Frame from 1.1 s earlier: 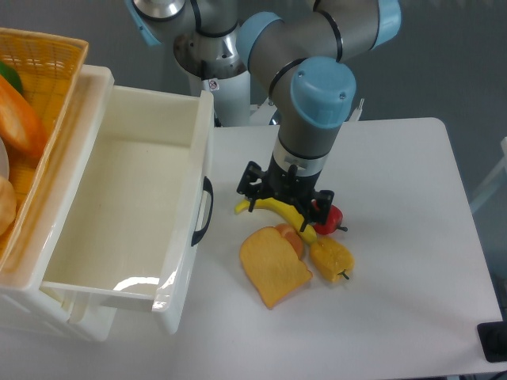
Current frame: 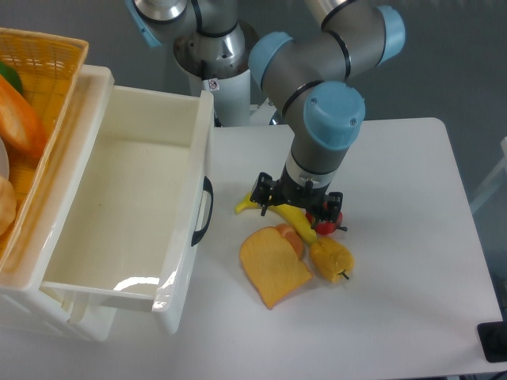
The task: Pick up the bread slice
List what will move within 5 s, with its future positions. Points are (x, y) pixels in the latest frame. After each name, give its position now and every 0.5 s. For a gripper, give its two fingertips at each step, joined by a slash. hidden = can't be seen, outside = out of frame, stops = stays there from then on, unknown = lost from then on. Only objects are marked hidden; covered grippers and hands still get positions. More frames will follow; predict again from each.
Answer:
gripper: (310, 221)/(265, 210) (307, 235)/(263, 226) (309, 237)/(267, 234) (305, 244)/(264, 242) (305, 247)/(265, 245) (302, 253)/(262, 251) (299, 255)/(261, 253) (293, 256)/(265, 255) (280, 257)/(280, 257) (282, 256)/(282, 256) (280, 253)/(280, 253)

